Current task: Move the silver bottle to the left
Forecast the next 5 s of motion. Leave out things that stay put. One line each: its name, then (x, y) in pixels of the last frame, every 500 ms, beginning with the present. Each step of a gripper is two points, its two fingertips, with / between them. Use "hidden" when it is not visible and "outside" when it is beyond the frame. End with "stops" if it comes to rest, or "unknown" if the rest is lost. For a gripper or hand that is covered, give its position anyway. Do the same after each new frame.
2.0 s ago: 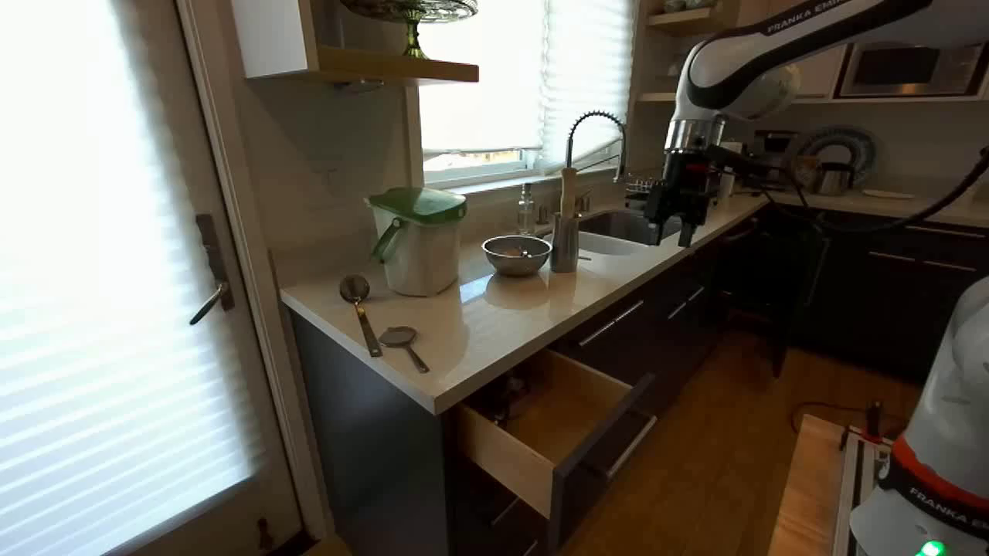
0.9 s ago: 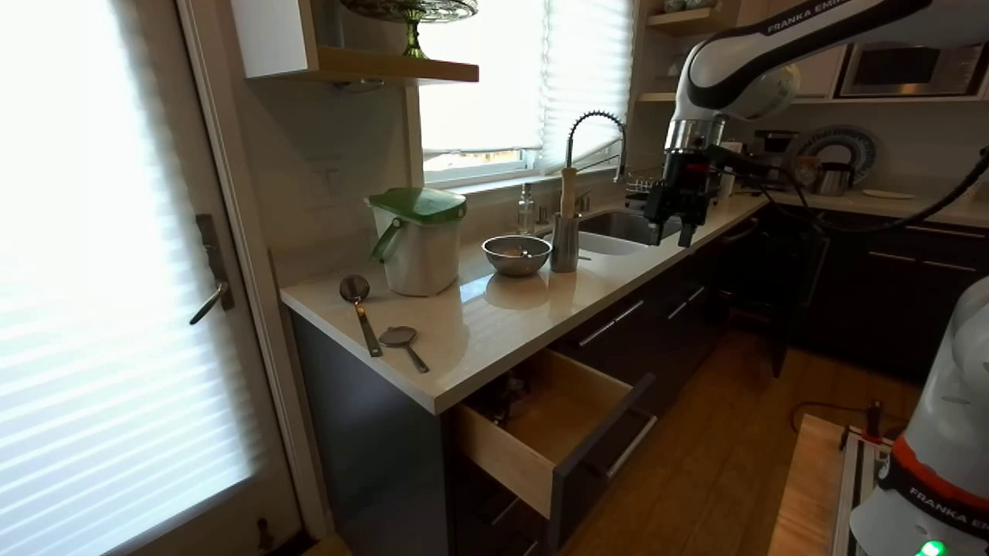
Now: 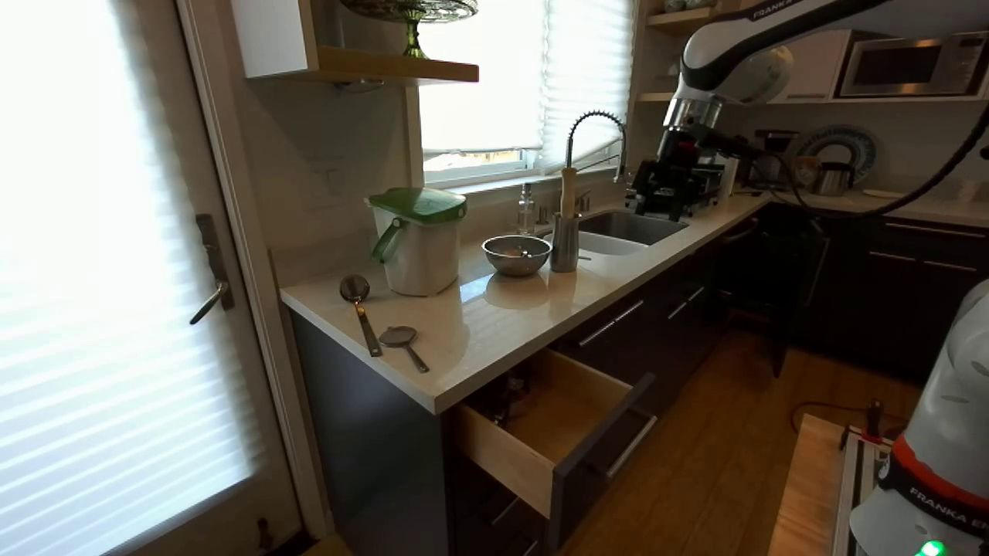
silver metal bottle: (564, 242) (564, 242) (564, 242) (564, 242) (564, 242) (564, 242) (564, 242) (565, 242) (566, 242) (575, 237) (590, 219)
wooden pestle: (567, 218) (567, 218) (567, 218) (567, 218) (567, 218) (567, 218) (567, 218) (567, 218) (567, 218) (582, 213) (598, 194)
gripper: (673, 222)/(642, 217) (648, 200)/(613, 190) (627, 199)/(593, 187) (618, 210)/(585, 199) (617, 210)/(585, 198) (610, 224)/(580, 212) (601, 227)/(574, 212) (589, 230)/(570, 218) (580, 228)/(576, 225) (594, 224)/(593, 223) (613, 205)/(612, 204)

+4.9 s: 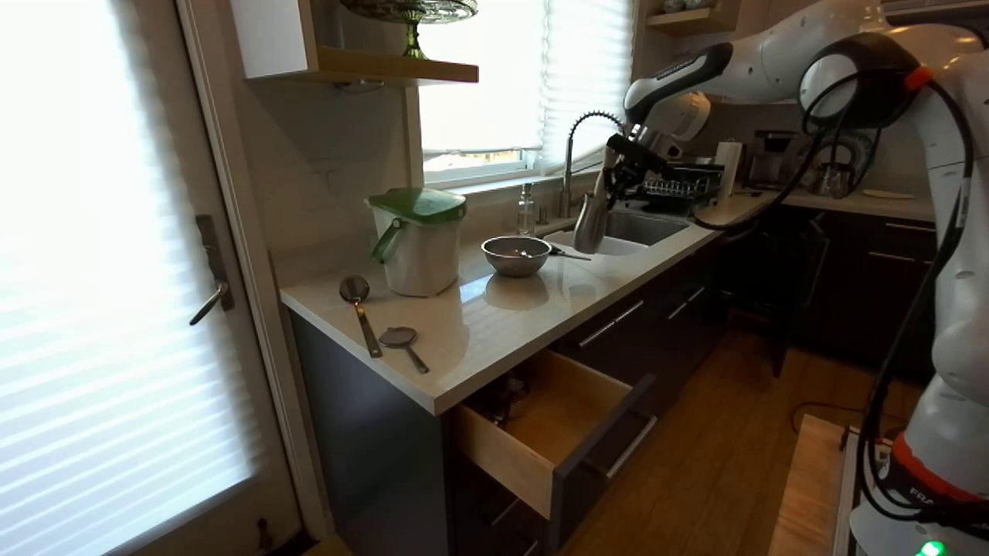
silver metal bottle: (590, 222) (590, 199) (556, 186) (525, 192) (517, 200) (485, 228) (463, 258) (457, 288) (462, 302) stops
wooden pestle: (598, 198) (598, 169) (562, 154) (537, 160) (529, 168) (496, 196) (473, 226) (464, 256) (465, 270) stops
gripper: (611, 209)/(610, 208) (615, 181)/(613, 180) (580, 162)/(578, 162) (548, 170)/(546, 169) (549, 171)/(547, 171) (510, 199)/(509, 199) (480, 230)/(479, 230) (475, 255)/(473, 255) (478, 268)/(476, 269) stops

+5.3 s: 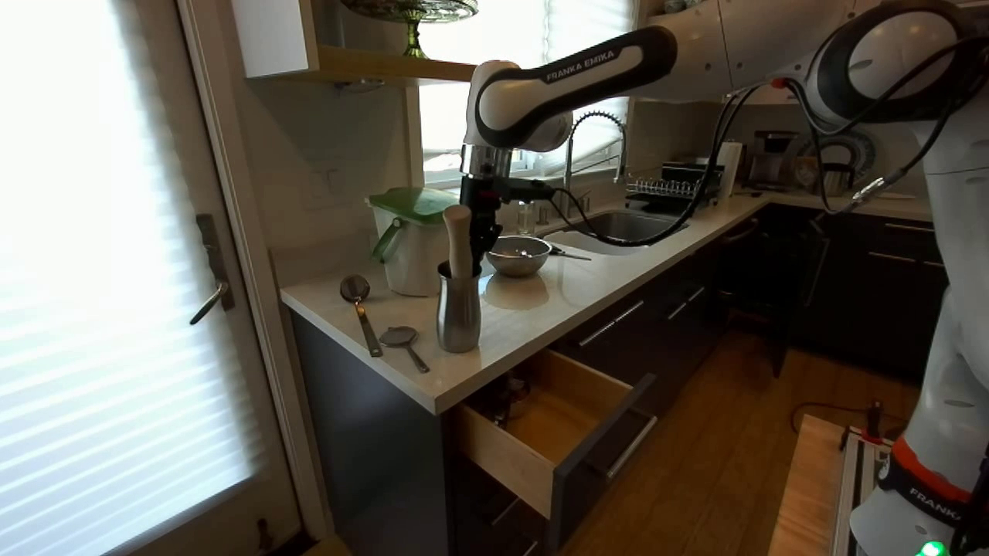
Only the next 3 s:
gripper: (474, 273)/(471, 274) (480, 261)/(461, 265) (488, 253)/(460, 259) (495, 247)/(466, 251) (524, 213)/(494, 211) (546, 191)/(517, 186) unknown

